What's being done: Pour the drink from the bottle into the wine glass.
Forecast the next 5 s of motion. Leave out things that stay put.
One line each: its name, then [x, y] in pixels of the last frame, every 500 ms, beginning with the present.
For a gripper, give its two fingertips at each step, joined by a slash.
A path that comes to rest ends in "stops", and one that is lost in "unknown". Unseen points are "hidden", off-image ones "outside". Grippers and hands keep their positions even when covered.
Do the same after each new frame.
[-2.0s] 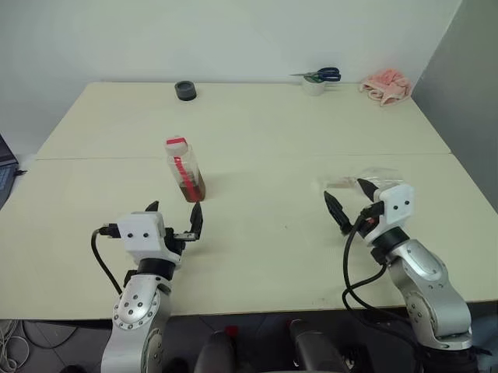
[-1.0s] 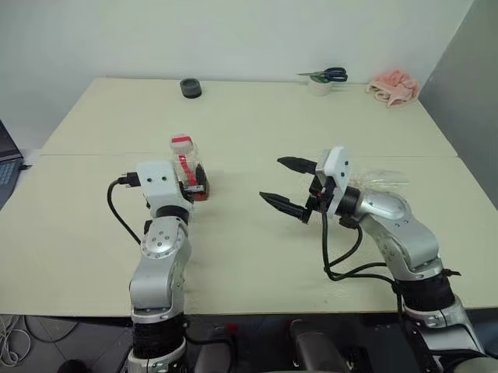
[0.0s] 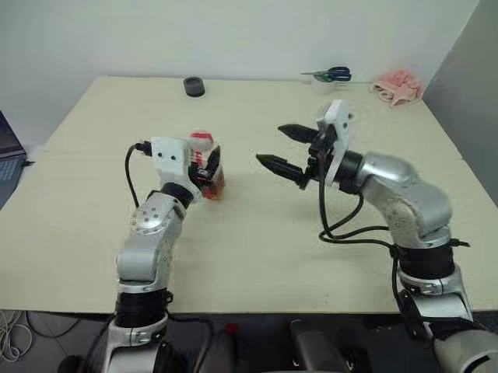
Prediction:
clear drink bottle with red tape: [209, 169] [246, 186] [254, 189] [256, 192] [253, 192] [251, 187] [257, 187] [255, 188] stops
white bottle cap with red tape: [201, 140] [243, 155] [256, 158] [255, 164] [251, 164] [250, 159] [258, 160] [255, 161] [250, 160] stops
left gripper: [189, 145]/[219, 145] [234, 158]/[257, 178] [243, 162]/[267, 180] [244, 164]/[271, 181] [243, 164]/[269, 178] [241, 159]/[264, 174] [248, 160]/[269, 176] [247, 160]/[271, 174] [242, 159]/[266, 172] [242, 160]/[265, 174] [242, 161]/[265, 176]
right gripper: [256, 155]/[277, 127] [233, 165]/[258, 141] [235, 159]/[250, 146] [240, 168]/[248, 149] [253, 166]/[263, 137] [255, 165]/[277, 138] [251, 162]/[271, 145] [254, 150]/[263, 144] [252, 146]/[260, 139] [248, 156]/[257, 144] [243, 166]/[254, 150]

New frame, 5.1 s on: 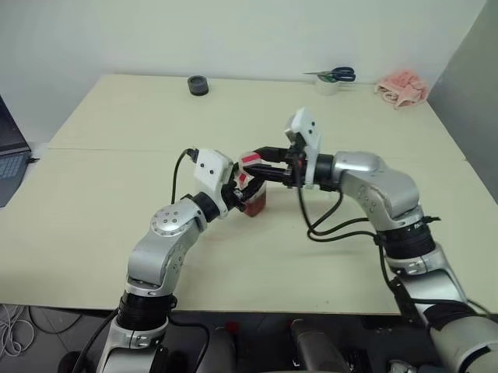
clear drink bottle with red tape: [252, 187] [255, 184] [260, 188] [269, 198] [275, 205] [268, 207] [268, 207] [271, 206] stops
white bottle cap with red tape: [251, 161] [253, 157] [259, 159] [270, 169] [278, 178] [272, 180] [272, 180] [276, 179] stops
left gripper: [242, 161]/[265, 176] [245, 157]/[270, 172] [252, 159]/[277, 176] [266, 168]/[284, 189] [275, 176]/[288, 199] [271, 179]/[286, 200] [271, 179]/[286, 200] [273, 178]/[289, 200] stops
right gripper: [242, 168]/[253, 151] [260, 169]/[268, 143] [275, 171]/[285, 137] [261, 178]/[279, 146] [256, 185]/[279, 156] [286, 192]/[303, 164] [253, 187]/[272, 156] [258, 187]/[276, 158] [268, 187]/[286, 159] [278, 188]/[295, 160] [270, 191]/[288, 162]

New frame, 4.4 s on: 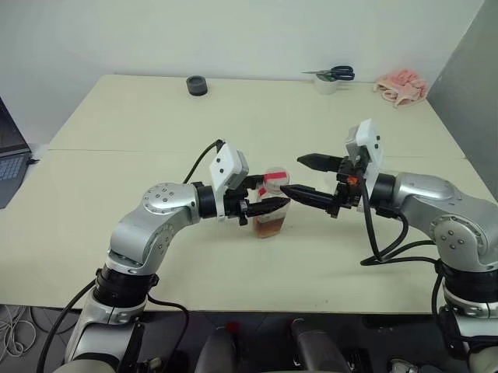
clear drink bottle with red tape: [272, 206] [272, 207] [273, 208] [275, 208] [275, 210] [284, 200] [284, 197] [256, 180] [187, 145] [156, 155] [153, 155]
white bottle cap with red tape: [276, 178] [277, 180] [279, 183] [280, 181] [356, 152] [404, 214] [410, 214] [411, 220] hidden [414, 222] [413, 222]
left gripper: [275, 176]/[291, 200] [275, 178]/[291, 202] [276, 180]/[292, 204] [278, 180]/[294, 204] [280, 183]/[293, 206] [286, 173]/[302, 196] [285, 170]/[301, 191] [252, 154]/[271, 170] [169, 124]/[198, 126] [134, 136]/[163, 133] [111, 137]/[153, 138]
right gripper: [279, 187]/[296, 159] [272, 191]/[289, 162] [265, 194]/[282, 164] [267, 187]/[281, 169] [343, 153]/[360, 144] [391, 210]/[408, 206] [386, 210]/[423, 206] [350, 202]/[384, 190] [253, 170]/[276, 142] [237, 162]/[261, 140] [233, 157]/[257, 134]

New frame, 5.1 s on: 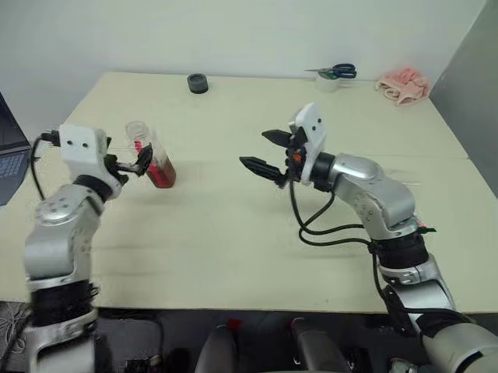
clear drink bottle with red tape: [151, 155] [147, 157] [144, 158] [143, 159] [142, 159] [140, 159] [141, 159] [142, 158] [139, 159] [140, 159] [143, 159]
white bottle cap with red tape: [412, 222] hidden hidden [402, 216] stops
clear wine glass: [377, 184] [373, 182] [368, 181] [367, 181] [367, 181] [362, 167] [314, 155] [268, 154] [268, 155] [271, 155] [272, 155]
left gripper: [106, 138]/[151, 143] [175, 145]/[204, 163] [233, 157]/[248, 186] [236, 173]/[250, 205] [234, 175]/[248, 207] [227, 175]/[242, 206] [206, 181]/[226, 209] [185, 189]/[210, 214] [177, 193]/[203, 218] [160, 198]/[190, 218] [117, 210]/[158, 214]
right gripper: [239, 158]/[261, 133] [294, 163]/[315, 157] [335, 169]/[352, 176] [331, 166]/[340, 177] [337, 163]/[343, 174] [336, 158]/[347, 163] [297, 161]/[310, 161] [259, 167]/[272, 165] [254, 170]/[274, 165] [260, 177]/[288, 162] [303, 173]/[325, 148]

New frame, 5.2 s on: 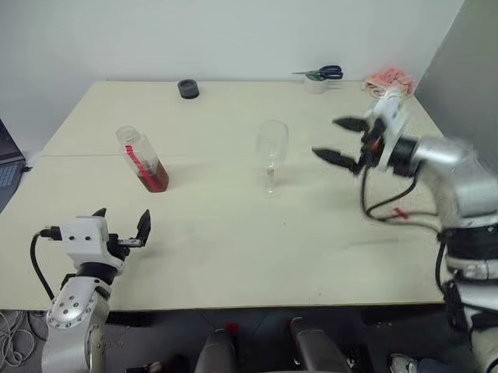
clear drink bottle with red tape: [143, 159] [144, 158] [145, 158] [145, 158] [153, 145] [163, 129] [205, 101] [240, 92] [249, 96] [254, 94] [256, 90]
white bottle cap with red tape: [401, 215] [403, 216] [404, 217] [404, 217] [409, 220] [415, 223] hidden hidden hidden hidden hidden
clear wine glass: [272, 155] [274, 155] [275, 155] [275, 155] [279, 155] stops
left gripper: [105, 207]/[148, 209] [102, 176]/[146, 176] [106, 159]/[149, 158] [113, 149]/[153, 147] [127, 132]/[162, 131] [143, 113]/[174, 113] [205, 77]/[226, 94] [255, 68]/[263, 97] [270, 79]/[268, 107] [278, 84]/[271, 108] [282, 84]/[272, 107]
right gripper: [312, 149]/[332, 120] [266, 123]/[278, 86] [239, 113]/[250, 74] [235, 110]/[248, 72] [251, 106]/[268, 70] [272, 101]/[294, 68] [308, 149]/[333, 124] [332, 184]/[359, 165] [336, 181]/[366, 162] [338, 176]/[368, 157] [340, 171]/[370, 153]

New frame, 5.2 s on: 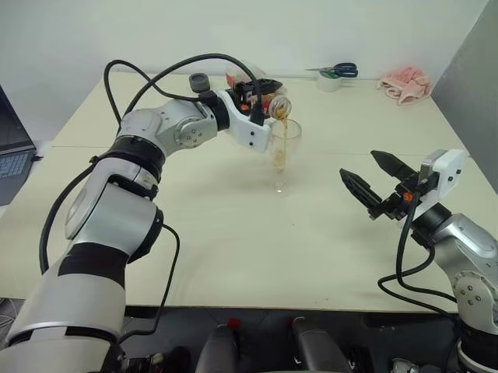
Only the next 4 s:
clear drink bottle with red tape: [256, 89] [256, 83] [252, 77] [250, 76] [238, 76] [191, 104] [155, 151] [150, 154] [155, 154]
left gripper: [282, 84]/[272, 106] [283, 78]/[273, 101] [280, 73]/[270, 96] [275, 68]/[268, 93] [249, 56]/[254, 81] [179, 86]/[205, 91] [135, 134]/[163, 133] [111, 139]/[153, 138] [135, 123]/[169, 152]
right gripper: [340, 169]/[371, 152] [334, 172]/[363, 153] [334, 169]/[363, 152] [331, 168]/[362, 149] [319, 142]/[350, 119] [272, 112]/[302, 76] [223, 144]/[244, 106] [223, 145]/[242, 107] [309, 140]/[324, 111]

